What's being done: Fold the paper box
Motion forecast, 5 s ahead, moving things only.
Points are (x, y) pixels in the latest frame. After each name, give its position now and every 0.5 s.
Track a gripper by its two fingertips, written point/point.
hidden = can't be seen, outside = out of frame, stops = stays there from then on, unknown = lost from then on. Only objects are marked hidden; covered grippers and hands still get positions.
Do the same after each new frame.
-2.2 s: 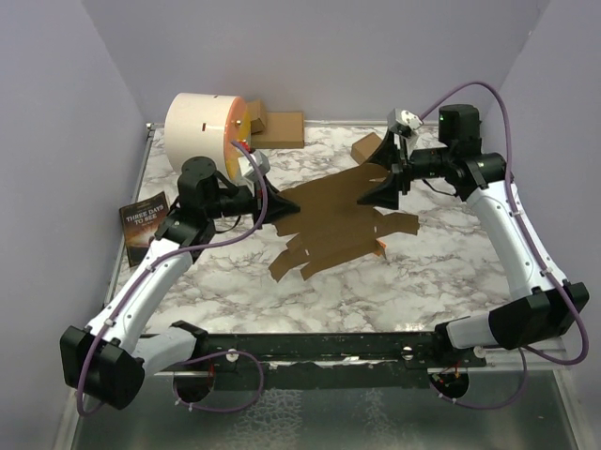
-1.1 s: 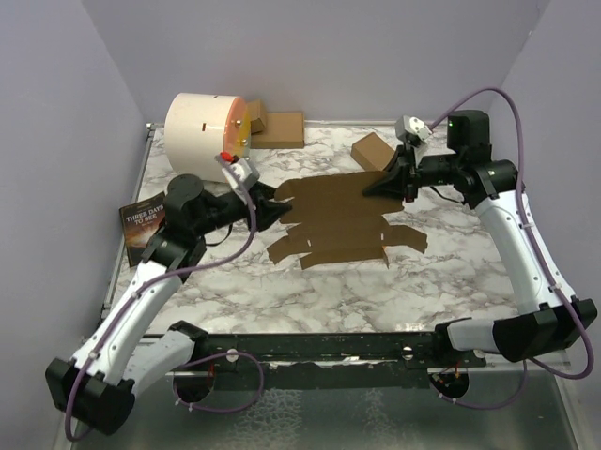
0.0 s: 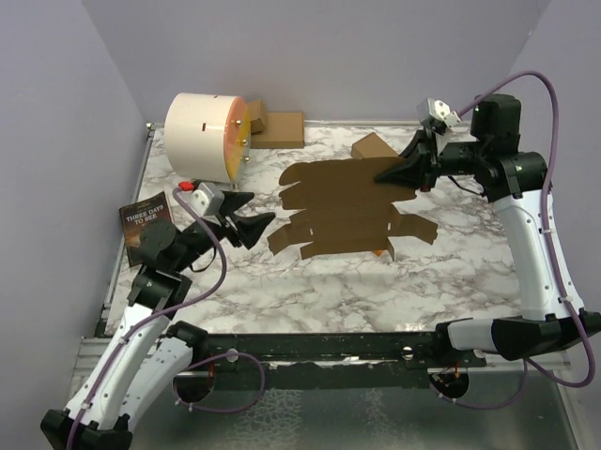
brown cardboard box blank: (349, 206) (352, 212) (353, 215) (349, 213) (335, 194) (337, 162) (344, 141) (354, 139) stops
robot's left gripper: (256, 194)/(274, 211) (282, 145)/(299, 172) (326, 162)/(335, 189) (338, 191)/(338, 191) (308, 185)/(308, 185) (293, 157)/(293, 157) (298, 140)/(298, 140) (299, 137)/(299, 137) (299, 139)/(299, 139) (292, 155)/(298, 161) (286, 152)/(290, 156)
robot's right gripper: (375, 177)/(375, 175) (372, 184)/(372, 182) (370, 188)/(370, 186) (369, 188)/(368, 185) (403, 184)/(411, 157) (398, 218)/(405, 201) (395, 195)/(397, 182) (398, 173)/(398, 159) (399, 166)/(399, 166) (406, 165)/(406, 164) (406, 162)/(406, 161)

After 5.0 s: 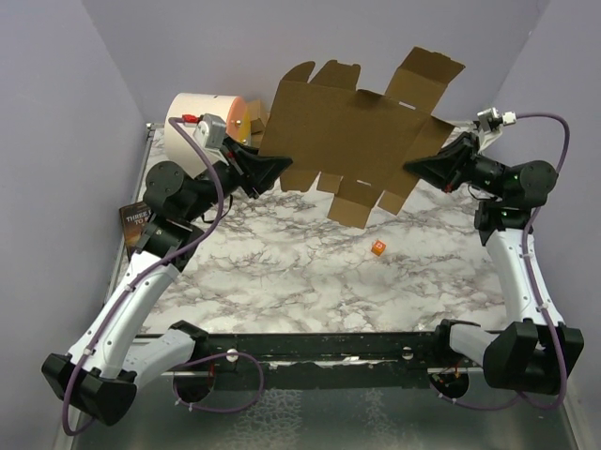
brown cardboard box blank: (358, 137) (365, 137) (372, 137) (368, 139) stops
robot's left gripper: (286, 152)/(290, 156) (315, 165)/(315, 165) (330, 165)/(330, 165) (321, 170)/(321, 170) (323, 170)/(323, 170) (312, 162)/(312, 162) (313, 159)/(313, 159) (312, 156)/(312, 156) (307, 155)/(308, 156) (303, 146)/(305, 149) (309, 150)/(309, 150)

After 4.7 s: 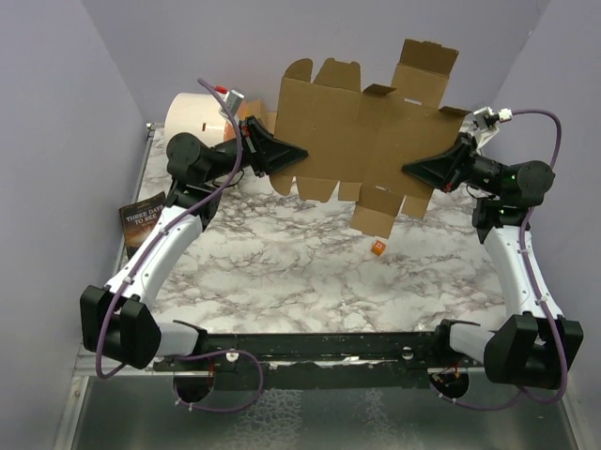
brown cardboard box blank: (364, 137) (366, 137) (370, 137) (377, 139) (380, 139) (376, 144) (364, 161) (349, 191) (338, 204) (334, 190) (328, 181)
robot's left gripper: (307, 149)/(307, 149) (310, 150)/(310, 150) (316, 151)/(316, 151) (328, 153)/(328, 153) (336, 154)/(336, 154) (326, 151)/(326, 151) (314, 167)/(314, 167) (302, 197)/(302, 197) (294, 211)/(294, 211) (291, 203)/(291, 203) (292, 196)/(292, 196)
robot's right gripper: (404, 164)/(404, 163) (403, 164)/(403, 163) (403, 163)/(403, 162) (403, 163)/(403, 163) (403, 163)/(403, 163) (403, 165)/(403, 164) (398, 181)/(402, 169) (387, 220)/(394, 201) (376, 225)/(383, 214) (378, 209)/(379, 208) (361, 190)/(362, 189)

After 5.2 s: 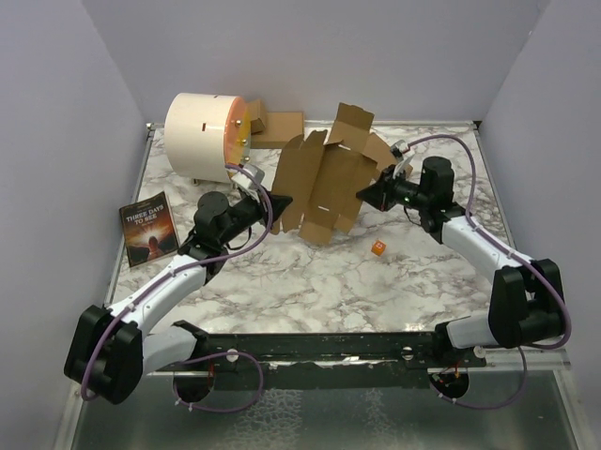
brown cardboard box blank: (325, 178) (326, 186) (322, 186) (318, 186) (315, 192) (315, 198) (313, 206) (309, 218) (308, 230) (309, 228) (292, 214)
robot's left gripper: (292, 197)/(292, 197) (294, 202)/(294, 202) (290, 208)/(290, 208) (289, 197)/(289, 197) (286, 195)/(286, 195) (293, 197)/(293, 197) (294, 197)/(294, 197) (297, 212)/(297, 212) (306, 225)/(306, 225) (303, 221)/(303, 221) (286, 186)/(286, 186)
robot's right gripper: (356, 194)/(358, 193) (353, 202)/(359, 198) (366, 219)/(374, 202) (386, 215)/(397, 197) (393, 207)/(401, 173) (382, 186)/(386, 159) (375, 179)/(376, 178) (364, 210)/(364, 209) (362, 212)/(363, 211) (361, 219)/(361, 217) (336, 199)/(337, 198)

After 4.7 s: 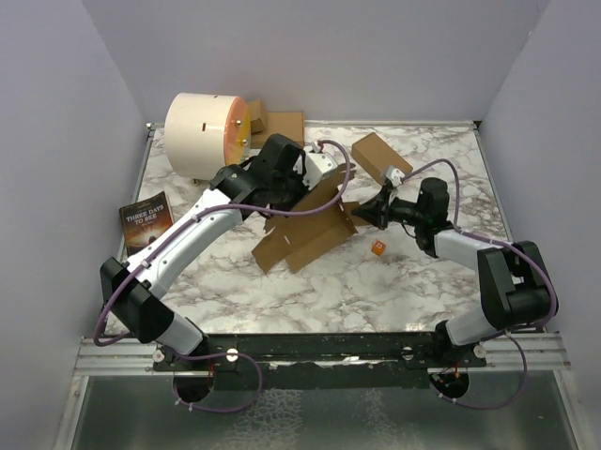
brown cardboard box blank: (305, 221) (283, 209) (286, 223) (288, 226) (289, 229) (290, 231) stops
robot's left gripper: (297, 203)/(297, 203) (280, 199)/(280, 199) (286, 219)/(286, 219) (289, 237)/(289, 237) (291, 236)/(291, 236) (291, 230)/(291, 230) (290, 229)/(290, 229) (291, 229)/(291, 229) (292, 230)/(292, 230) stops
robot's right gripper: (351, 211)/(352, 210) (333, 198)/(334, 197) (336, 209)/(336, 209) (336, 221)/(337, 220) (336, 226)/(337, 224) (336, 226)/(336, 225) (335, 229)/(337, 225) (338, 236)/(341, 221) (355, 210)/(356, 191) (352, 186)/(353, 185) (337, 213)/(339, 210)

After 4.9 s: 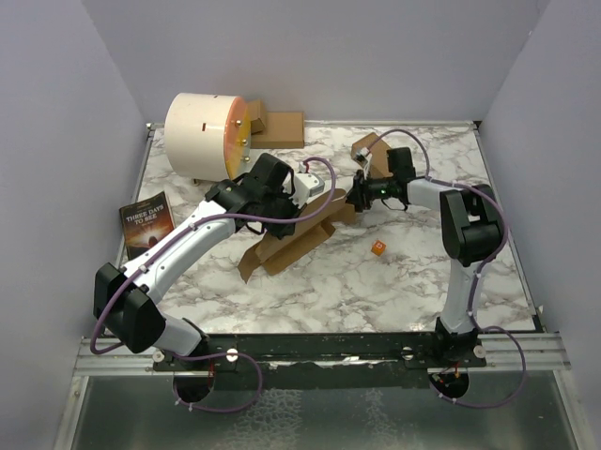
brown cardboard box blank: (294, 232) (294, 232) (294, 233) (294, 233) (296, 235) (297, 234) (298, 236) (298, 228) (301, 230) (308, 235) (316, 240)
robot's left gripper: (294, 233)/(294, 233) (294, 234)/(294, 234) (296, 235)/(296, 235) (298, 238)/(298, 238) (300, 240)/(300, 240) (299, 239)/(299, 239) (296, 239)/(296, 239) (292, 230)/(292, 230) (263, 194)/(285, 205) (224, 206)/(254, 210) (240, 245)/(261, 240)
robot's right gripper: (337, 209)/(338, 205) (339, 222)/(340, 216) (337, 237)/(338, 228) (330, 232)/(332, 222) (329, 233)/(332, 222) (326, 232)/(329, 223) (325, 230)/(326, 227) (325, 223)/(326, 220) (325, 213)/(325, 211) (339, 216)/(340, 215) (348, 226)/(349, 224)

